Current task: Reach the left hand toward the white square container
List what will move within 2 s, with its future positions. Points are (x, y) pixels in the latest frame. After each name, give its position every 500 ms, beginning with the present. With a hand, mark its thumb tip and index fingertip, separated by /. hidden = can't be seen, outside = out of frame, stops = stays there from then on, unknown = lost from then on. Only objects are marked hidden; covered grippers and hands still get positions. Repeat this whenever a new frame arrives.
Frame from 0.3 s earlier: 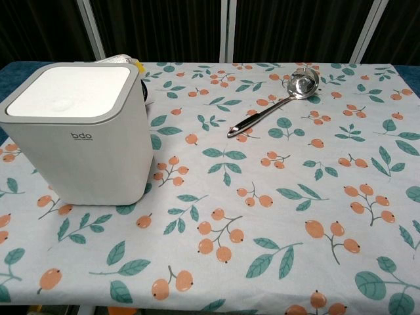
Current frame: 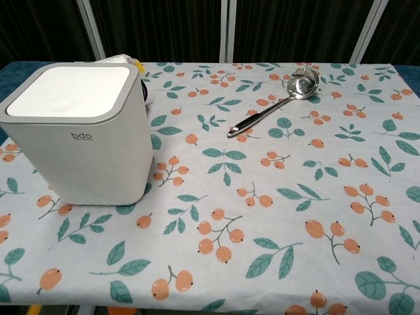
white square container with hinged lid: (83, 130) (83, 130) (85, 129) (86, 121) (84, 112)
left black robot hand: outside outside (4, 152)/(51, 86) (10, 179)/(73, 107) outside

